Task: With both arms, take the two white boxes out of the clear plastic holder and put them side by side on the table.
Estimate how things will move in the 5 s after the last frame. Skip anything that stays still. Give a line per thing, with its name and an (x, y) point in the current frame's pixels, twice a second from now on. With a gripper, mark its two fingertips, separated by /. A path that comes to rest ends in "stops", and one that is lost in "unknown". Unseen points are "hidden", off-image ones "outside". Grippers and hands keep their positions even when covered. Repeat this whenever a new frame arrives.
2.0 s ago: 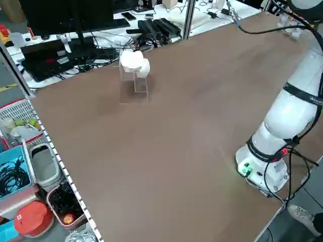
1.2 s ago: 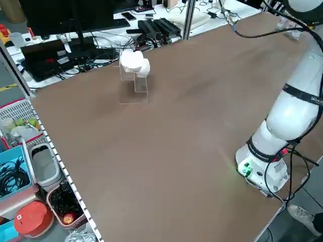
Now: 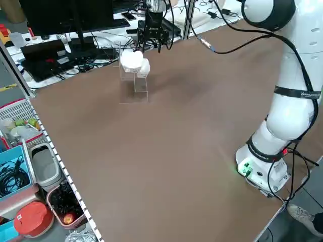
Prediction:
white box: (132, 61) (131, 61) (131, 61) (143, 57) (164, 51) (184, 45) (214, 48) (237, 56) (241, 63) (245, 70) (245, 70)
left gripper: (142, 51)/(159, 52) (141, 58)/(153, 59) (140, 64)/(146, 67) (152, 61)/(155, 64) (172, 52)/(175, 55) (193, 43)/(196, 45) (223, 45)/(226, 47) (247, 53)/(248, 55) (249, 58)/(250, 61) (251, 64)/(252, 66) (221, 55)/(226, 56)

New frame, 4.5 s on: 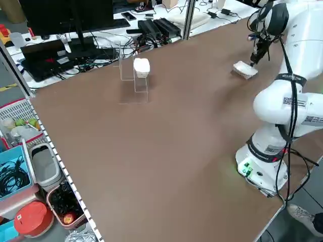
white box: (245, 70) (245, 70) (245, 70) (245, 70) (245, 70) (245, 70) (245, 70) (245, 70) (246, 70) (246, 69) (246, 54)
white box: (142, 68) (142, 68) (142, 68) (142, 68) (142, 68) (142, 68) (145, 64) (150, 58) (172, 53) (195, 48) (209, 49)
left gripper: (251, 64)/(252, 66) (221, 55)/(226, 56) (190, 46)/(200, 45) (169, 54)/(181, 56) (148, 62)/(161, 66) (146, 68)/(152, 70) (149, 66)/(152, 67) (154, 58)/(157, 60) (177, 53)/(179, 55) (200, 48)/(201, 50) (214, 49)/(215, 51)
right gripper: outside outside (251, 40)/(253, 42) (250, 52)/(252, 53) (250, 63)/(252, 64) (247, 68)/(249, 69) (245, 69)/(247, 71) (243, 68)/(245, 70) (243, 67)/(245, 69) (243, 66)/(245, 67) (246, 50)/(248, 51)

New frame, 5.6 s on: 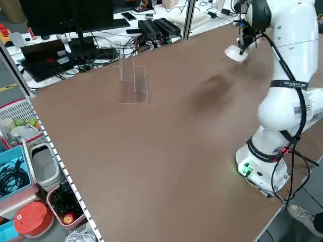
white box: (248, 42) (242, 37) (235, 32) (232, 32) (230, 31) (228, 32) (226, 36) (224, 39) (223, 41) stops
white box: (236, 53) (241, 62) (245, 70) stops
left gripper: (240, 52)/(241, 54) (243, 60)/(244, 62) (246, 68)/(247, 70) (231, 53)/(234, 52) (215, 38)/(221, 34) (202, 29)/(211, 23) (193, 27)/(204, 22) (185, 25)/(197, 21) (180, 19)/(194, 15) (181, 7)/(197, 3) (181, 7)/(198, 4)
right gripper: (249, 38)/(251, 40) (245, 34)/(247, 36) (240, 30)/(242, 32) (237, 30)/(239, 33) (235, 31)/(237, 33) (233, 32)/(235, 35) (231, 35)/(233, 38) (230, 37)/(232, 41) (228, 39)/(231, 43) stops

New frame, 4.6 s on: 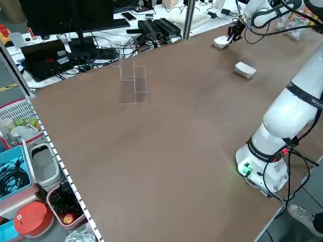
left gripper: (182, 4)/(198, 1) (181, 8)/(198, 5) (181, 12)/(198, 9) (182, 16)/(197, 12) (181, 19)/(197, 15) (180, 20)/(196, 16) (179, 21)/(195, 17) (179, 22)/(194, 18) (179, 23)/(194, 19) (179, 22)/(194, 18) (178, 19)/(193, 15)
right gripper: (227, 39)/(230, 43) (227, 38)/(231, 42) (227, 37)/(233, 40) (229, 36)/(235, 37) (230, 37)/(237, 37) (234, 46)/(240, 45) (238, 55)/(242, 54) (241, 62)/(244, 61) (243, 65)/(246, 63) (243, 66)/(248, 64) (244, 67)/(247, 65)

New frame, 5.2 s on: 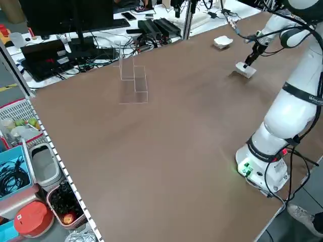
white box: (245, 70) (245, 70) (245, 70) (245, 70) (246, 65) (251, 49) (255, 33) (252, 29) (248, 29) (244, 30) (239, 30)
left gripper: (178, 18)/(193, 14) (176, 17)/(191, 12) (174, 15)/(190, 11) (173, 15)/(189, 10) (173, 15)/(188, 10) (173, 14)/(189, 9) stops
right gripper: (244, 68)/(247, 66) (245, 68)/(247, 66) (245, 69)/(247, 67) (246, 69)/(247, 67) (247, 64)/(248, 62) (252, 47)/(254, 46) (258, 31)/(260, 29) (256, 28)/(258, 26) (252, 29)/(254, 27) (249, 31)/(250, 28) (244, 31)/(245, 28)

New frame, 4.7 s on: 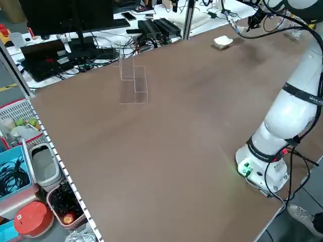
white box: (242, 30) (237, 30) (234, 30) (234, 33) (233, 35) (233, 36) stops
right gripper: (247, 31)/(248, 28) (242, 31)/(243, 28) (239, 32)/(239, 28) (239, 34)/(238, 30) (238, 36)/(237, 32) (238, 37)/(237, 33) (238, 37)/(236, 33) (239, 38)/(236, 32) (240, 38)/(236, 32) stops

